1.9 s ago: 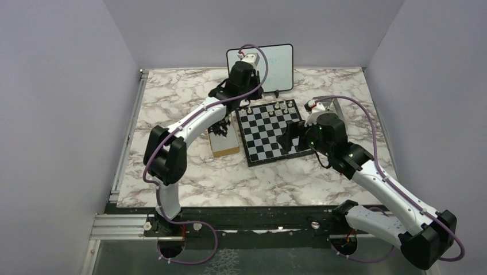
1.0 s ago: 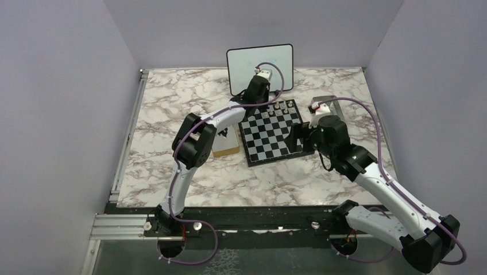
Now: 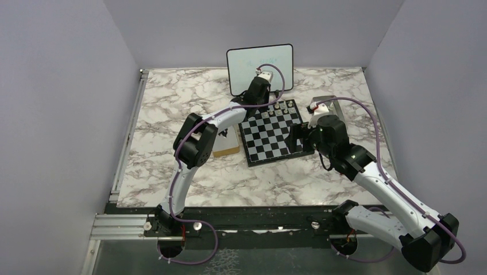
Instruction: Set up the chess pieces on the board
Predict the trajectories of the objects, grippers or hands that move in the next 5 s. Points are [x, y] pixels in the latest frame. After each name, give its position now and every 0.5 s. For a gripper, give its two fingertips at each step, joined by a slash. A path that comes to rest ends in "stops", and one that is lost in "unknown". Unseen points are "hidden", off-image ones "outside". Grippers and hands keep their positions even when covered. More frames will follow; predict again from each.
robot's left gripper: [264, 102]/[266, 102] [264, 102]/[266, 102] [264, 103]/[266, 103] [264, 103]/[265, 104] [263, 104]/[266, 104] [263, 102]/[267, 102] [261, 105]/[266, 106] [260, 106]/[265, 107] [262, 97]/[271, 99] [253, 90]/[274, 93] [227, 117]/[248, 121]
robot's right gripper: [286, 139]/[307, 134] [286, 139]/[307, 134] [286, 139]/[308, 134] [287, 139]/[308, 134] [287, 139]/[308, 134] [287, 139]/[308, 134] [287, 139]/[308, 133] [287, 139]/[308, 133] [287, 139]/[308, 134] [285, 137]/[306, 135] [304, 119]/[324, 120]

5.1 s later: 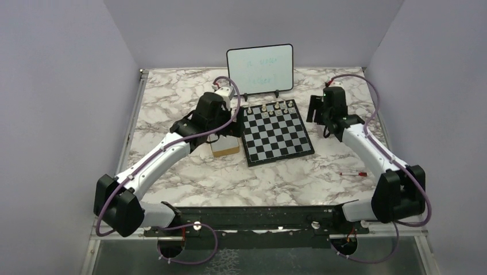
white chess piece: hidden hidden hidden [322, 109] [323, 108] [324, 106] [318, 105] [298, 103] [278, 102] stops
robot's left gripper: [223, 122]/[244, 127] [218, 139]/[238, 146] [215, 133]/[235, 140] [214, 132]/[234, 139] [214, 133]/[234, 140] [214, 134]/[233, 140] [227, 126]/[243, 128] [250, 115]/[260, 113] [264, 118]/[272, 114] [274, 111]/[279, 108] [277, 109]/[279, 107]
robot's right gripper: [311, 114]/[327, 116] [324, 109]/[331, 109] [321, 105]/[327, 104] [317, 104]/[321, 103] [317, 108]/[320, 107] [319, 108]/[321, 108] [324, 98]/[326, 98] [294, 104]/[295, 105] [278, 99]/[279, 100] stops

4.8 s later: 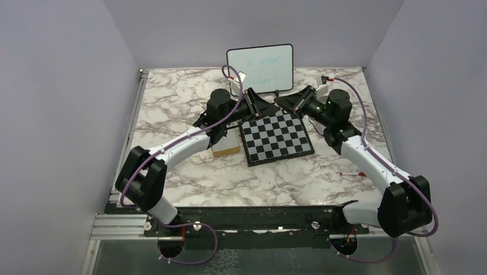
white chess piece: [274, 103] [275, 105] [272, 114] [266, 126] [263, 132] [263, 131] [263, 131] [263, 129] [267, 121] [277, 105] [273, 104]
robot's left gripper: [276, 109]/[279, 107] [278, 110]/[280, 109] [275, 114]/[276, 114] [264, 130]/[265, 131] [263, 135]/[264, 136] [263, 136]/[264, 138] [262, 137]/[263, 138] [261, 136]/[263, 139] [241, 129]/[255, 138] [214, 135]/[232, 139] [210, 136]/[228, 139]
robot's right gripper: [275, 99]/[276, 100] [276, 104]/[276, 104] [273, 107]/[273, 108] [274, 113]/[277, 113] [269, 123]/[272, 123] [262, 127]/[265, 127] [262, 130]/[265, 130] [262, 130]/[263, 130] [269, 112]/[270, 112] [274, 99]/[276, 99] [270, 97]/[272, 96]

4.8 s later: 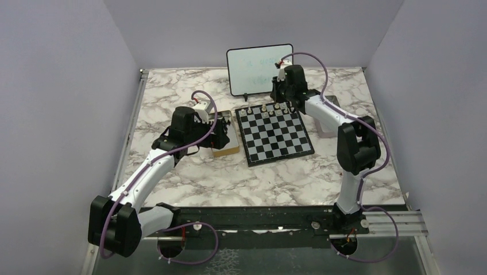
robot's right gripper: [271, 95]/[273, 95] [270, 100]/[272, 99] [270, 104]/[272, 103] [268, 104]/[271, 103] [268, 104]/[270, 103] [268, 104]/[271, 104] [265, 98]/[270, 97] [279, 91]/[286, 90] [327, 95]/[332, 96] [331, 105]/[334, 105] [331, 102]/[335, 103]

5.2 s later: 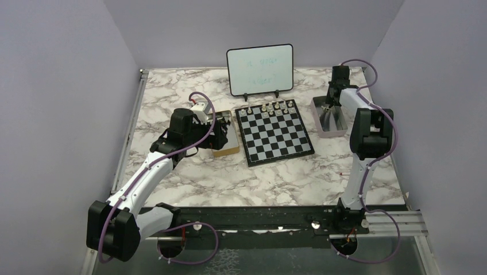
robot's right gripper: [331, 103]/[335, 104] [331, 105]/[334, 106] [332, 106]/[334, 106] [334, 95]/[335, 95] [301, 95]/[302, 95] [260, 108]/[261, 107] [254, 113]/[255, 113] [253, 112]/[254, 112] [251, 114]/[252, 114] stops

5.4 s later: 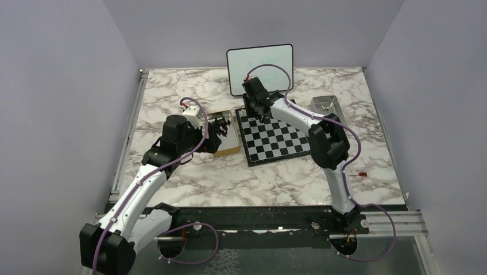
white chess piece: [324, 109] hidden [324, 109] [324, 109] [324, 109] hidden hidden hidden [326, 108] [309, 110] [273, 118]
robot's left gripper: [200, 137]/[220, 140] [200, 137]/[220, 140] [200, 137]/[220, 140] [201, 138]/[221, 141] [201, 138]/[221, 142] [201, 139]/[221, 142] [201, 138]/[221, 142] [201, 138]/[221, 142] [202, 139]/[221, 141] [216, 132]/[230, 131] [235, 119]/[242, 115]
robot's right gripper: [249, 114]/[254, 113] [274, 95]/[279, 94] [325, 96]/[330, 96] [326, 104]/[331, 104] [321, 104]/[327, 103] [320, 106]/[325, 105] [320, 108]/[325, 107] [322, 109]/[324, 108] [325, 106]/[327, 106] [311, 106]/[314, 106] [269, 118]/[270, 117]

